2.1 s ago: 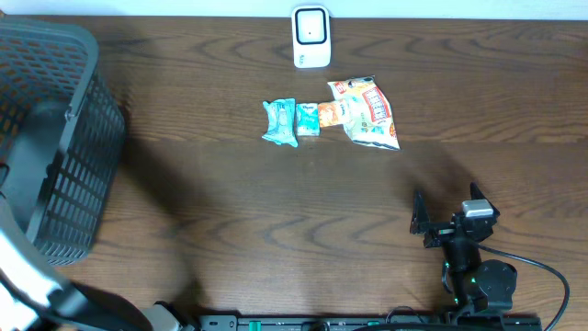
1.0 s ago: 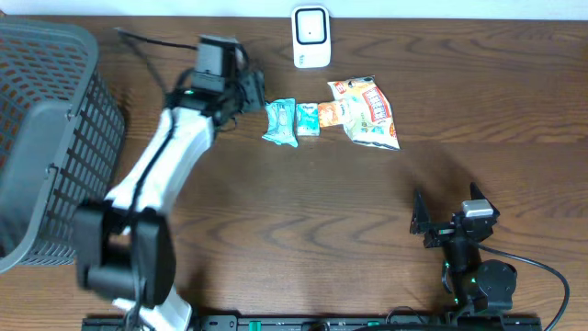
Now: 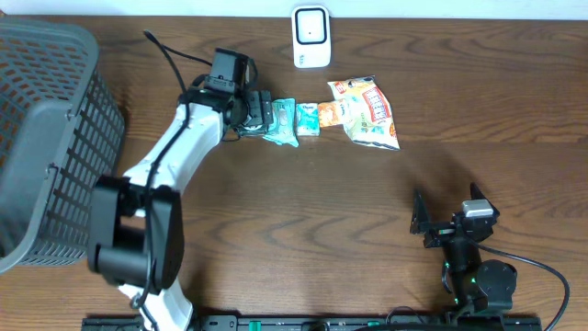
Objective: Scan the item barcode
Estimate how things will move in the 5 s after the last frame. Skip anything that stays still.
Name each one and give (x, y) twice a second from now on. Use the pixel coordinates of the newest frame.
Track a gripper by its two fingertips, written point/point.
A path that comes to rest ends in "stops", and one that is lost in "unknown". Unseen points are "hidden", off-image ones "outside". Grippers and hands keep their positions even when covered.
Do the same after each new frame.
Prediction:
left gripper: (260, 104)/(262, 134) (233, 103)/(236, 126) (205, 104)/(209, 124) (193, 105)/(198, 124) stops
right gripper: (418, 191)/(473, 183) (418, 191)/(473, 183) (418, 191)/(473, 183) (418, 191)/(473, 183) (418, 192)/(473, 183) (419, 193)/(473, 183) (417, 191)/(472, 183) (415, 191)/(466, 181) (421, 186)/(453, 165) (415, 140)/(433, 126) (408, 94)/(413, 87)

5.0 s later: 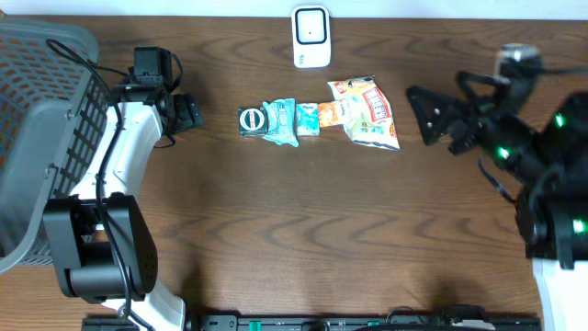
right gripper: (408, 94)/(413, 87) (382, 117)/(383, 111) (364, 134)/(366, 128) (357, 139)/(359, 134) (350, 143)/(353, 138) (346, 145)/(349, 140) (347, 144)/(350, 138) (349, 141)/(351, 135) stops

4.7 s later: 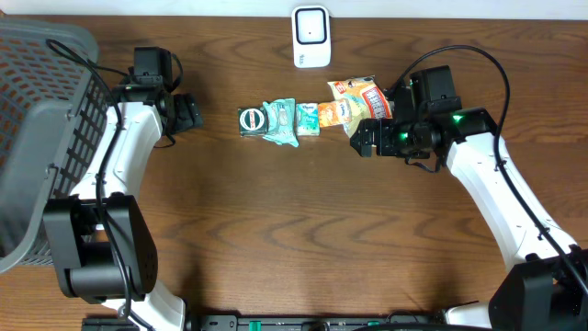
pale yellow snack bag: (367, 113) (367, 113) (365, 114) (364, 114) (366, 115) (372, 114) (370, 116) (352, 131) (337, 143) (353, 169) (347, 180)
right gripper: (350, 144)/(352, 139) (354, 142)/(356, 135) (357, 145)/(356, 128) (350, 156)/(344, 132) (351, 164)/(341, 141) (367, 152)/(361, 136) (371, 142)/(370, 133) (358, 147)/(359, 142) (345, 156)/(346, 152) (359, 177)/(360, 171) (355, 182)/(352, 169)

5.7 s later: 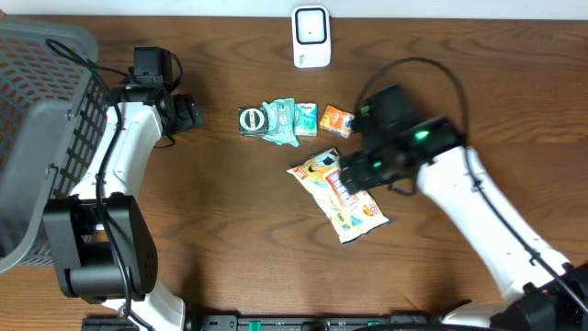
pale yellow snack bag: (339, 195) (339, 195) (339, 195) (339, 195) (339, 195) (342, 191) (352, 183) (339, 175) (353, 180) (377, 186) (386, 187)
right gripper: (348, 189)/(341, 166) (312, 218)/(296, 193) (297, 232)/(277, 210) (298, 232)/(277, 211) (307, 230)/(301, 196) (318, 226)/(338, 179) (331, 204)/(342, 184) (326, 182)/(328, 173) (347, 179)/(346, 174) (383, 171)/(383, 166) (395, 157)/(396, 139)

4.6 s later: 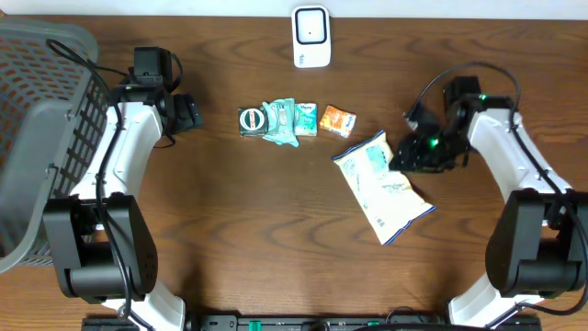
pale yellow snack bag: (381, 187) (387, 188) (387, 188) (387, 188) (386, 187) (385, 186) (383, 185) (380, 180) (377, 176) (373, 174) (372, 173)
right gripper: (390, 169)/(390, 164) (397, 154)/(398, 133) (396, 148)/(396, 128) (394, 142)/(394, 122) (387, 144)/(386, 125) (377, 148)/(376, 129) (369, 157)/(368, 138) (368, 185)/(367, 165) (366, 190)/(365, 170) (364, 178)/(361, 159) (364, 162)/(361, 142)

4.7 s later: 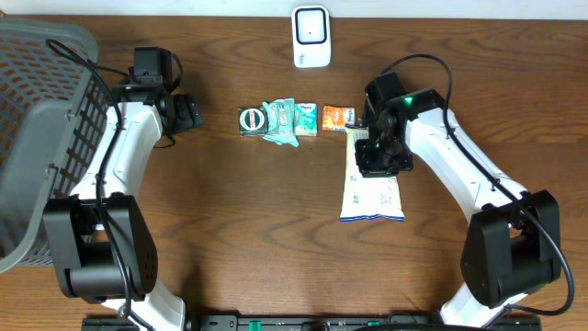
right gripper: (363, 174)/(360, 154) (364, 156)/(361, 135) (361, 148)/(358, 123) (359, 145)/(356, 118) (359, 145)/(356, 118) (363, 156)/(361, 131) (368, 166)/(365, 144) (366, 180)/(363, 160) (356, 201)/(353, 180) (357, 181)/(353, 158) (352, 154)/(347, 129)

